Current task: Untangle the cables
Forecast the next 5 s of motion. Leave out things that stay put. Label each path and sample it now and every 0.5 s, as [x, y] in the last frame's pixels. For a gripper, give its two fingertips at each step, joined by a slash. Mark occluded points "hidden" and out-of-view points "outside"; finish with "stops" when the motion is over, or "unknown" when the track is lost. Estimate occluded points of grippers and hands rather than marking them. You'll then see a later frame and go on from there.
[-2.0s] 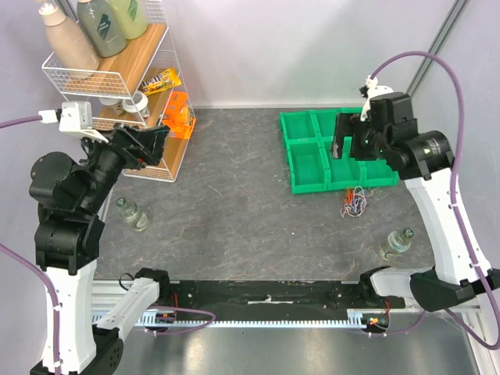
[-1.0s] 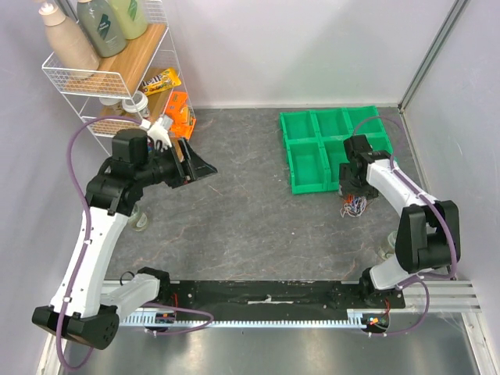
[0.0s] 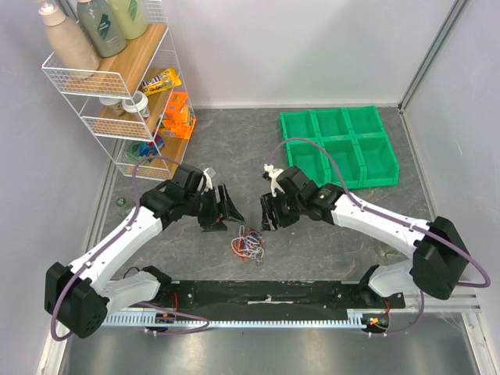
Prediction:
long white cable: [248, 244] [249, 241] [252, 241] [252, 241] [253, 239] [268, 198] [286, 188] [317, 178] [396, 172] [326, 140] [310, 142]
long orange cable: [245, 245] [245, 245] [247, 247] [247, 246] [244, 243] [219, 202] [193, 197] [175, 193] [189, 200] [202, 209] [208, 213]
knotted orange cable: [245, 246] [245, 246] [247, 248] [247, 248] [244, 244] [221, 203] [194, 198] [176, 195] [190, 201] [203, 210] [209, 214]
black cable: [249, 245] [250, 244] [252, 245] [252, 244] [251, 240] [238, 198] [206, 200] [182, 207] [186, 233] [187, 241] [192, 238]
dark blue cable: [249, 245] [250, 244] [253, 245] [253, 245] [252, 240] [236, 198] [205, 201] [182, 205] [190, 209] [199, 220] [204, 223]
coiled white cable: [251, 247] [252, 245] [255, 246] [255, 246] [254, 243] [236, 197] [208, 198] [188, 201] [197, 215] [202, 226] [207, 229]
light blue cable: [250, 245] [251, 244] [254, 245] [254, 245] [253, 240] [238, 197] [207, 201] [183, 205] [191, 210] [199, 222] [204, 225]
robot's left gripper: [228, 228]/[243, 220] [229, 250]/[235, 246] [234, 245]/[241, 240] [233, 253]/[241, 248] [234, 244]/[234, 244] [202, 200]/[202, 200] [170, 183]/[170, 183] [159, 182]/[159, 182] [177, 189]/[177, 189] [196, 195]/[196, 195] [204, 199]/[204, 199]
robot's right gripper: [261, 230]/[272, 225] [258, 255]/[266, 246] [258, 245]/[261, 241] [255, 242]/[257, 240] [261, 231]/[261, 231] [340, 169]/[340, 169] [410, 142]/[410, 142] outside [430, 85]/[430, 85] [343, 89]/[343, 89] [331, 86]/[331, 86]

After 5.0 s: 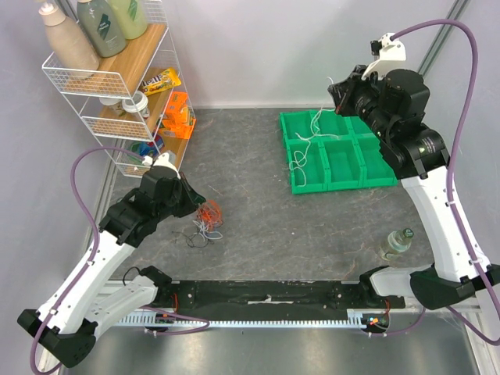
long white cable: [309, 143] [312, 145] [306, 160] [305, 170] stops
long orange cable: [209, 213] [216, 210] [216, 212] [219, 213] [233, 216] [245, 222] [247, 228] [249, 226] [254, 217] stops
knotted orange cable: [209, 214] [216, 211] [217, 213] [220, 214] [234, 216] [246, 224] [247, 230] [250, 227] [254, 220] stops
black cable: [193, 237] [195, 237] [196, 238] [197, 237] [203, 235] [208, 235] [209, 235] [210, 235] [216, 234] stops
dark blue cable: [205, 223] [212, 220] [213, 222] [217, 224] [228, 226] [240, 229] [242, 233] [245, 232] [251, 225] stops
coiled white cable: [207, 230] [214, 228] [215, 230] [218, 232] [225, 231] [232, 233] [233, 235] [238, 235] [252, 231] [251, 237] [252, 237]
light blue cable: [205, 225] [212, 223] [213, 224] [217, 226] [228, 227] [238, 230] [239, 234] [242, 234] [251, 226] stops
robot's left gripper: [204, 199]/[204, 199] [209, 197]/[209, 197] [207, 200]/[207, 200] [213, 199]/[213, 199] [230, 201]/[230, 201] [244, 207]/[244, 207] [246, 212]/[246, 212] [248, 207]/[248, 207] [243, 197]/[252, 191] [233, 221]/[242, 217] [242, 223]/[250, 219]
robot's right gripper: [331, 86]/[331, 86] [326, 97]/[326, 97] [309, 141]/[309, 141] [303, 166]/[303, 166] [289, 171]/[304, 166] [258, 218]/[267, 209] [244, 221]/[250, 213] [246, 216]/[250, 211] [254, 206]/[254, 206] stops

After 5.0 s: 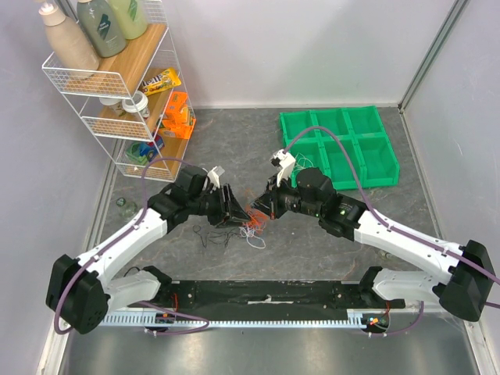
long orange cable: [255, 216] [261, 206] [268, 185] [237, 171] [115, 173] [179, 180] [224, 166] [233, 159] [232, 158] [212, 148] [188, 146]
knotted orange cable: [256, 219] [271, 196] [312, 198] [295, 204] [97, 227] [194, 232] [256, 215] [266, 207] [266, 206] [273, 196] [300, 188]
black cable: [216, 235] [219, 233] [275, 208] [273, 209] [273, 209] [274, 209] [269, 208] [266, 207] [266, 207] [271, 204] [276, 202]
dark blue cable: [252, 226] [261, 213] [315, 216] [313, 225] [313, 226] hidden [309, 227] stops
coiled white cable: [252, 237] [252, 214] [326, 206] [324, 205] hidden hidden hidden [322, 206] hidden [323, 206] [323, 206]
light blue cable: [252, 228] [262, 215] [319, 206] hidden hidden hidden hidden hidden hidden [324, 202] [325, 202]
robot's left gripper: [242, 223]/[250, 219] [229, 228]/[229, 228] [188, 179]/[188, 179] [139, 104]/[139, 104] [125, 76]/[125, 76] [139, 82]/[139, 82] [172, 91]/[172, 91] [192, 105]/[192, 105] [187, 105]/[187, 105] [148, 81]/[148, 81] outside
robot's right gripper: [250, 204]/[250, 204] [286, 170]/[286, 170] [330, 176]/[330, 176] [306, 202]/[313, 200] [295, 222]/[309, 216] [306, 234]/[322, 232] [295, 222]/[310, 218] [270, 210]/[282, 204] [269, 202]/[272, 200] [280, 199]/[280, 199] [340, 193]/[340, 193]

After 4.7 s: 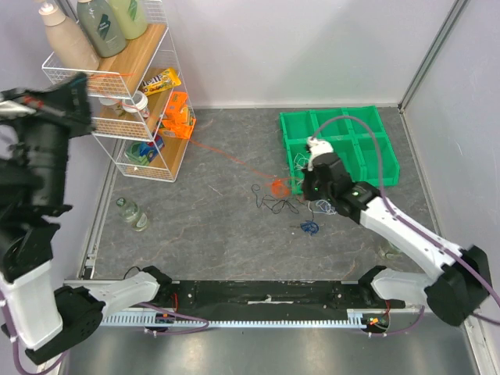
long orange cable: [198, 142] [182, 148] [171, 152] [183, 164] [217, 197] [245, 223] [228, 229] [208, 228] [204, 229] [204, 229] [198, 225]
knotted orange cable: [282, 187] [310, 188] [333, 190] [328, 195] [301, 200] [286, 189] [262, 173] [243, 171] [242, 162] [241, 159] [249, 179]
robot's left gripper: [84, 70]/[84, 70] outside outside outside [180, 129]/[180, 129] [202, 201]/[202, 201] [172, 210]/[183, 208] [215, 205]/[229, 207] [234, 193]/[247, 196] [241, 198]/[241, 198] [213, 216]/[213, 216]
robot's right gripper: [302, 187]/[302, 187] [359, 197]/[359, 197] [379, 202]/[379, 202] [384, 192]/[384, 192] [325, 180]/[325, 180] [299, 164]/[299, 164] [271, 140]/[271, 140] [251, 142]/[251, 142] [248, 133]/[248, 133] [250, 124]/[250, 124] [316, 54]/[316, 54]

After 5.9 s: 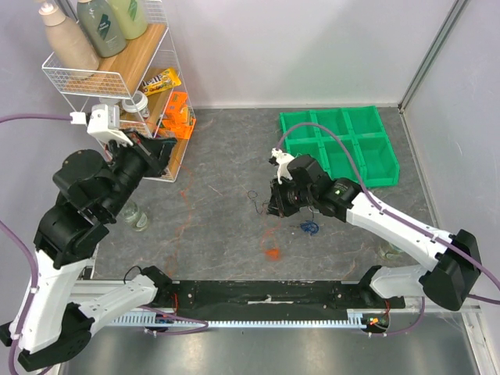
long orange cable: [183, 211] [188, 225] [193, 237] [196, 244] [198, 244] [198, 245] [204, 232] [223, 197] [281, 144] [329, 148] [331, 163]
robot's left gripper: [176, 137]/[176, 137] [175, 141]/[175, 141] [174, 221]/[174, 221] [173, 240]/[190, 227] [160, 209]/[173, 200] [160, 203]/[175, 196] [157, 205]/[172, 198] [141, 194]/[156, 186] [153, 181]/[170, 174] [170, 181]/[187, 177] [203, 186]/[215, 185]
robot's right gripper: [267, 211]/[267, 211] [246, 200]/[260, 190] [218, 218]/[231, 208] [203, 217]/[217, 212] [200, 214]/[211, 202] [196, 251]/[197, 233] [198, 237]/[198, 237] [218, 184]/[218, 184] [291, 129]/[291, 129] [349, 136]/[349, 136] [334, 160]/[334, 160]

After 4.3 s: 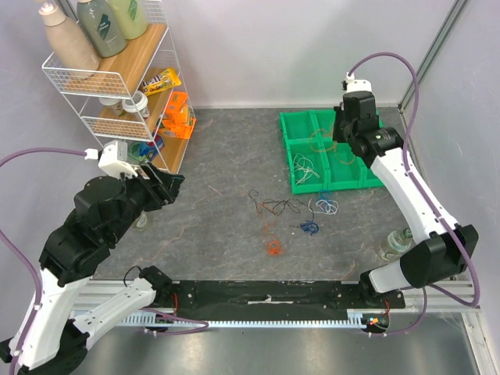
long white cable: [305, 168] [305, 168] [305, 168] [298, 168] [296, 167] [295, 167] [295, 167] [295, 167] [295, 167] [295, 167] hidden
long orange cable: [329, 144] [331, 159] [335, 162] [331, 166] [331, 164] stops
knotted orange cable: [271, 238] [271, 238] [271, 238] [271, 238] [271, 238] [271, 238] [271, 238] [266, 232] [262, 201] [254, 185] [246, 184]
robot's left gripper: [167, 180]/[183, 175] [195, 183]/[208, 181] [206, 189]/[218, 188] [218, 197]/[229, 196] [231, 208]/[243, 207] [250, 228]/[258, 227] [259, 240]/[267, 237] [263, 232]/[263, 232] [257, 200]/[257, 200] [245, 184]/[245, 184] [237, 184]/[237, 184]
robot's right gripper: [339, 129]/[339, 129] [343, 154]/[343, 154] [346, 156]/[346, 156] [326, 156]/[326, 156] [329, 149]/[340, 148] [279, 240]/[287, 236] [276, 247]/[283, 242] [278, 235]/[284, 231] [267, 204]/[278, 196] [256, 194]/[267, 185] [242, 197]/[248, 191]

